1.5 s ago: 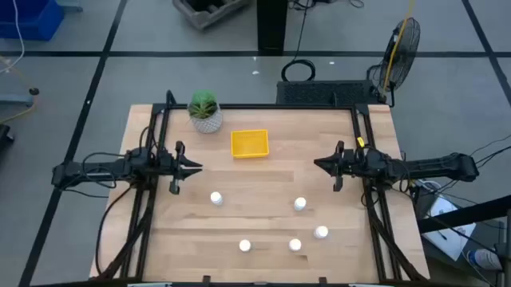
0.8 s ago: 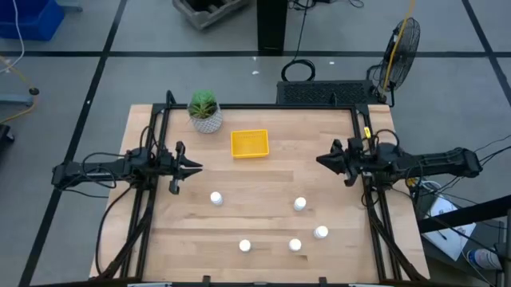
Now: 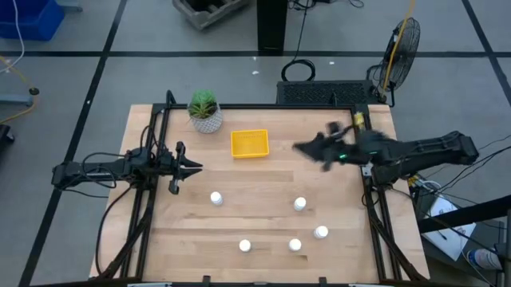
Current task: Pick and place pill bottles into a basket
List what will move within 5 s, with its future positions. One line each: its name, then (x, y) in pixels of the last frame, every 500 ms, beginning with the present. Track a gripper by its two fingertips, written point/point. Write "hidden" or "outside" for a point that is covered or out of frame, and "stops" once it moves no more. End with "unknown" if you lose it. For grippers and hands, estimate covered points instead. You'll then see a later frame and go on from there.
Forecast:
robot's right gripper: (292, 147)/(292, 147) (296, 185)/(296, 185) (291, 194)/(292, 194) (295, 204)/(301, 197) (296, 203)/(303, 193) (296, 207)/(304, 196) (300, 210)/(307, 199) (297, 211)/(302, 203) (288, 212)/(296, 201) stops

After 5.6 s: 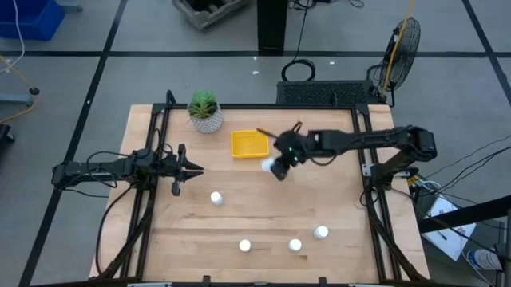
white pill bottle: (268, 164) hidden hidden hidden hidden hidden hidden (258, 139) stops
robot's right gripper: (270, 164)/(274, 159) (263, 130)/(267, 125) (260, 137)/(263, 131) (261, 138)/(263, 132) (261, 140)/(264, 134) (259, 142)/(262, 133) (260, 142)/(264, 133) (265, 160)/(266, 156) (312, 213)/(315, 202) (328, 237)/(328, 221) (323, 243)/(323, 227)

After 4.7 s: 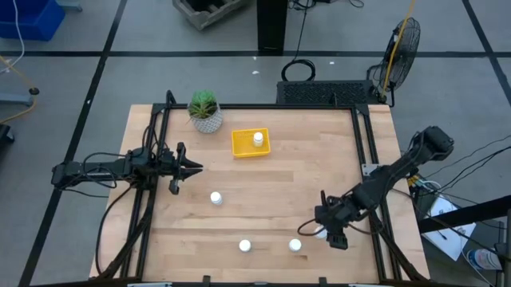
white pill bottle: (321, 232) hidden hidden hidden (311, 221) (301, 199) (287, 173) (273, 155) (265, 147) (265, 144) hidden
robot's right gripper: (327, 241)/(326, 226) (320, 242)/(320, 227) (318, 240)/(319, 228) (319, 239)/(319, 230) (312, 226)/(314, 218) (300, 203)/(302, 195) (286, 171)/(289, 164) (272, 155)/(275, 148) (262, 145)/(266, 139) (264, 141)/(266, 135) (263, 148)/(265, 141)

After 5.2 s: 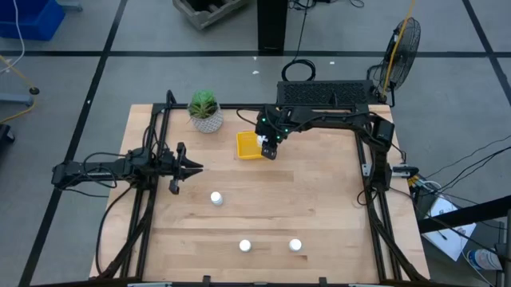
robot's right gripper: (262, 148)/(264, 141) (263, 151)/(264, 143) (264, 153)/(266, 142) (271, 156)/(275, 145) (280, 179)/(283, 168) (293, 227)/(291, 212) (285, 242)/(287, 227) (287, 249)/(291, 235) (293, 248)/(298, 235) (294, 252)/(299, 239) (292, 249)/(296, 240)

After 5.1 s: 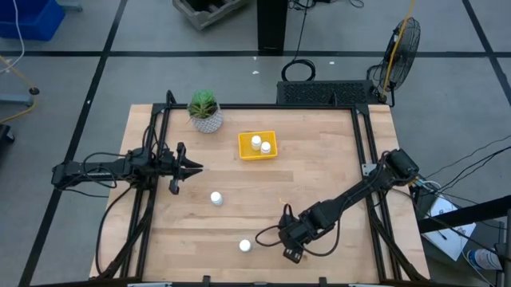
white pill bottle: hidden hidden (272, 171) (273, 139) (268, 128) hidden hidden hidden hidden hidden hidden
robot's right gripper: (291, 248)/(295, 240) (282, 226)/(286, 220) (273, 168)/(278, 163) (273, 139)/(278, 134) (271, 127)/(275, 123) (267, 126)/(270, 121) (266, 133)/(269, 127) (265, 138)/(268, 133) (264, 143)/(266, 137) (262, 144)/(266, 136) (261, 140)/(266, 132)

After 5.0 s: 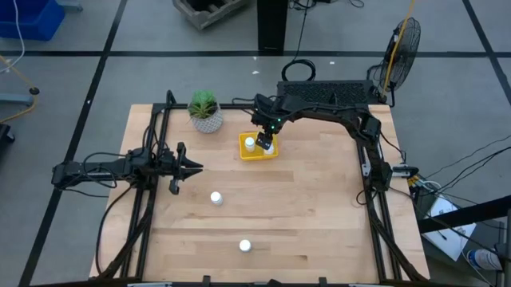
robot's left gripper: (203, 167)/(203, 170) (203, 167)/(203, 170) (203, 167)/(203, 170) (203, 167)/(203, 170) (203, 167)/(203, 170) (195, 159)/(195, 162) (193, 160)/(191, 163) (156, 147)/(153, 149) (195, 153)/(193, 154) (203, 166)/(203, 169) (211, 169)/(213, 175)
robot's right gripper: (261, 140)/(266, 132) (254, 160)/(257, 152) (251, 194)/(251, 192) (275, 188)/(275, 188) (308, 180)/(308, 180) (321, 176)/(321, 176) (327, 173)/(327, 173) stops

